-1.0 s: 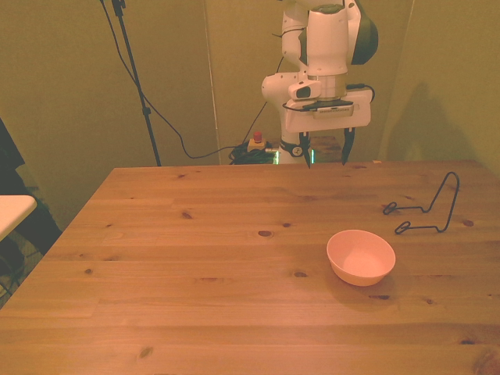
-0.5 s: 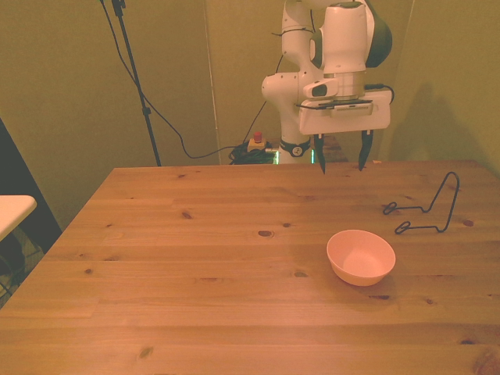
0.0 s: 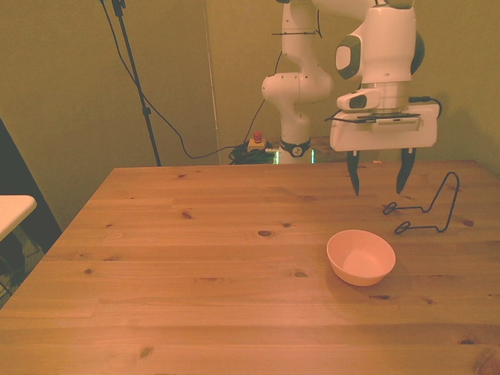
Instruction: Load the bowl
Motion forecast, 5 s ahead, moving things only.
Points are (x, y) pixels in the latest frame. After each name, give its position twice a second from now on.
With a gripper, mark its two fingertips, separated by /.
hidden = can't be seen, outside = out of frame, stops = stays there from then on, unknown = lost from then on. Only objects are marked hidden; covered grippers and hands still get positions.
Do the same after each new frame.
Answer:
pink bowl: (361, 258) (361, 258) (361, 258) (361, 258) (360, 257) (359, 253) (371, 241) (391, 207) (392, 177) (423, 170) (428, 175)
robot gripper: (357, 195)/(398, 194) (370, 234)/(415, 235) (367, 260)/(412, 264) (368, 262)/(405, 266) (374, 265)/(394, 266) (384, 260)/(392, 259) (399, 237)/(404, 238) (413, 196)/(420, 198) (409, 161)/(417, 162) (440, 153)/(446, 152) (443, 157)/(449, 156)

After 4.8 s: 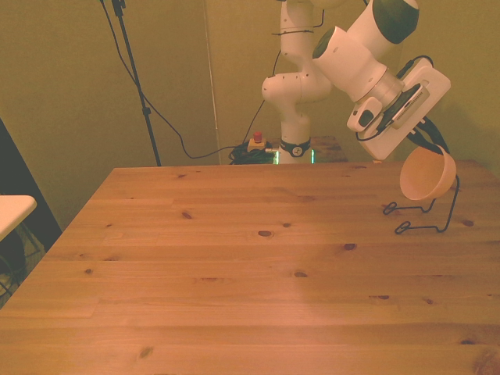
pink bowl: (428, 173) (428, 180) (429, 187) (433, 194) (433, 198) (432, 201) (432, 202) (430, 202) stops
robot gripper: (443, 155)/(449, 153) (442, 161)/(449, 160) (442, 168)/(449, 167) (446, 175)/(453, 173) (446, 179)/(453, 178) (445, 183)/(453, 181) (446, 185)/(453, 183) (445, 186)/(452, 183) (442, 187)/(449, 180) (428, 186)/(445, 168) (408, 175)/(434, 148)

